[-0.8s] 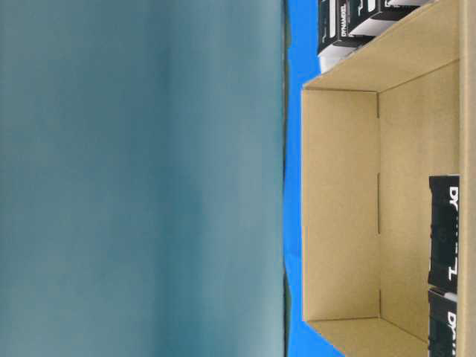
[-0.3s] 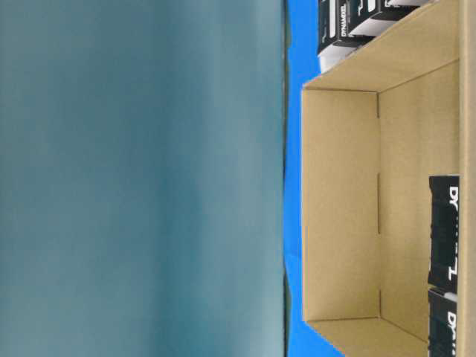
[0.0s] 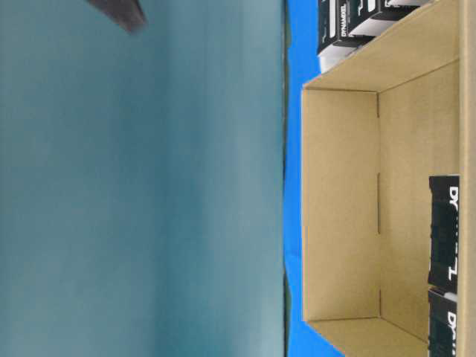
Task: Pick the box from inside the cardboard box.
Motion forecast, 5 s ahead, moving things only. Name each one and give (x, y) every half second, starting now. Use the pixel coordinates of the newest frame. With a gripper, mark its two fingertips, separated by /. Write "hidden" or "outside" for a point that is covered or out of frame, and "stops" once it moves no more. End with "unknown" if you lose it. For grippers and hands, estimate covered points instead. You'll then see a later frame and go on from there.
black and white Dynamixel box: (460, 234) (460, 234) (460, 234) (460, 234) (460, 234) (460, 234) (456, 233) (439, 233) (432, 233) (434, 232) (437, 231)
black and white Dynamixel box: (459, 338) (459, 338) (459, 338) (459, 338) (459, 338) (459, 338) (458, 338) (453, 337) stops
black robot gripper: (140, 28)/(137, 27) (254, 142)/(250, 141) (352, 189)/(347, 188) (395, 228)/(388, 227) (422, 231)/(415, 229) (450, 233)/(441, 231) (466, 235)/(457, 233) (435, 234)/(428, 231) (412, 231)/(400, 230) (433, 219)/(401, 224) (460, 219)/(416, 226)

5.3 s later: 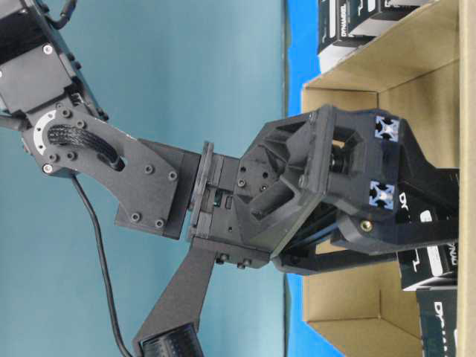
black and white Dynamixel box: (439, 230) (435, 220) (351, 144) (223, 29) hidden hidden hidden hidden hidden hidden hidden
black robot gripper: (475, 219)/(425, 228) (467, 208)/(421, 215) outside outside outside outside outside outside outside outside outside

